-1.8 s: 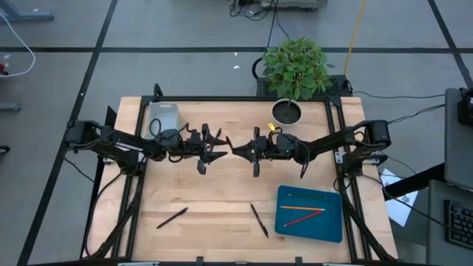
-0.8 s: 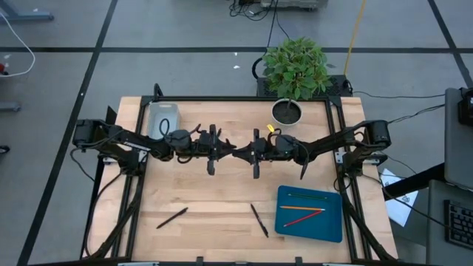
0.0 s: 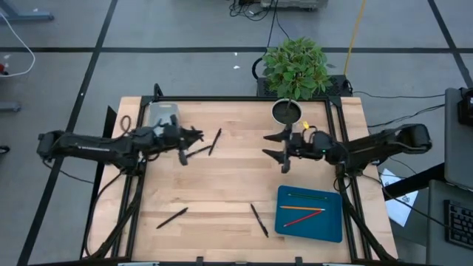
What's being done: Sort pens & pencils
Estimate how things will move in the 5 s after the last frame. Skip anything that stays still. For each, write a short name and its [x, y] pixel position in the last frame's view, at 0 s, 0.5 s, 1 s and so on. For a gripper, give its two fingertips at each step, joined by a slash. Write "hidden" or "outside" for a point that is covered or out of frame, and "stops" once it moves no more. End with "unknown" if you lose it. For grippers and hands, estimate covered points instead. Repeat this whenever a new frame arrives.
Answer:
black pen: [197, 134] [189, 136] [189, 135] hidden [161, 127] stops
robot's left gripper: [204, 133]/[204, 135] [195, 137]/[195, 138] [185, 125]/[186, 125] [164, 116]/[165, 117] [160, 122]/[163, 123] [166, 118]/[175, 120] [193, 136]/[197, 141] [202, 145]/[206, 150] [200, 144]/[203, 150] [199, 147]/[203, 152] [198, 148]/[201, 153]
robot's right gripper: [262, 149]/[263, 137] [272, 147]/[273, 136] stops

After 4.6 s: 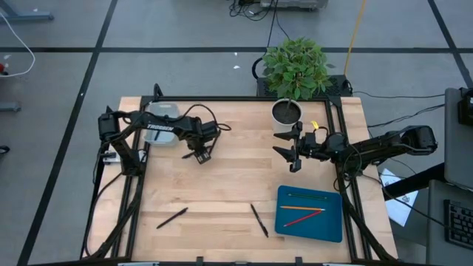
black pen: [197, 151] [198, 151] [199, 150] [203, 143] [211, 139] [213, 148] [211, 149] [202, 142] [166, 117] hidden hidden
robot's left gripper: [197, 147]/[201, 152] [198, 148]/[200, 152] [199, 150]/[200, 151] [203, 146]/[204, 147] [216, 129]/[216, 129] [215, 148]/[215, 149] [213, 150]/[213, 151] [207, 140]/[207, 141] [169, 117]/[169, 118] [158, 124]/[159, 124] [159, 125]/[165, 126]
robot's right gripper: [273, 146]/[274, 135] [273, 146]/[274, 135] [273, 146]/[274, 135] [273, 146]/[273, 135] [272, 147]/[273, 136] [270, 151]/[270, 141] [257, 160]/[258, 149] stops

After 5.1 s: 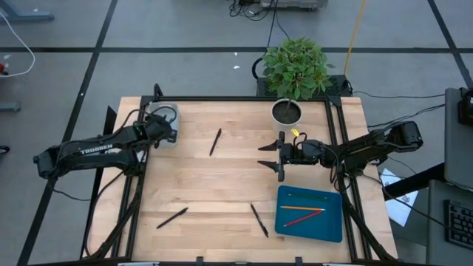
robot's left gripper: [159, 125]/[165, 126] [168, 118]/[175, 121] [206, 139]/[207, 148] [212, 144]/[213, 152] [212, 143]/[213, 152] [211, 139]/[216, 145] [213, 141]/[219, 145] [213, 142]/[219, 147] [215, 145]/[216, 146] [210, 144]/[211, 144] [218, 146]/[218, 147]

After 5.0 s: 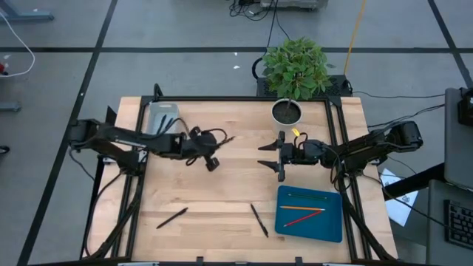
black pen: [222, 143] [213, 150] [201, 145] [201, 143] [199, 138] [197, 129] [172, 115] [165, 115] [168, 120] [172, 126] [173, 127]
robot's left gripper: [218, 146]/[218, 147] [215, 156]/[215, 157] [200, 146]/[200, 147] [200, 146]/[200, 147] [200, 146]/[200, 147] [196, 134]/[197, 135] [171, 118]/[172, 118] [165, 118]/[165, 118] [157, 123]/[158, 123] [159, 123]/[163, 124] [168, 122]/[172, 123]

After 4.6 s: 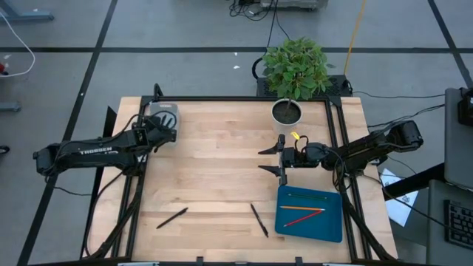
robot's left gripper: [159, 123]/[163, 123] [177, 122]/[180, 124] [202, 141]/[202, 141] [205, 156]/[205, 156] [207, 152]/[207, 153] [207, 152]/[207, 153] [206, 151]/[207, 155] [206, 146]/[208, 162] [206, 145]/[208, 164] [206, 148]/[207, 160] [210, 157]/[211, 168]
robot's right gripper: [258, 165]/[258, 154] [258, 165]/[258, 154] [258, 165]/[258, 154] [258, 164]/[258, 152] [258, 158]/[258, 152] stops

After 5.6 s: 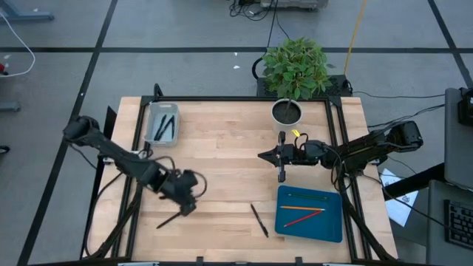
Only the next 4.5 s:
black pen: [172, 218] [172, 218] [172, 218] [172, 217] [171, 215] [187, 197] [219, 169] [227, 156] [219, 153] [216, 152]
robot's left gripper: [194, 191]/[198, 200] [171, 213]/[178, 221] [170, 212]/[177, 220] [169, 212]/[173, 217] [170, 213]/[171, 214] [186, 202]/[187, 203] [225, 167]/[226, 168] [230, 157]/[230, 158] [217, 151]/[218, 153] [218, 152]/[218, 153]
robot's right gripper: [258, 155]/[258, 155] [258, 155]/[258, 155] [258, 155]/[258, 155] [258, 156]/[258, 156] [258, 156]/[258, 156] [258, 156]/[258, 156] [258, 156]/[258, 156] [258, 157]/[258, 157] [258, 165]/[258, 165] [258, 165]/[258, 165]

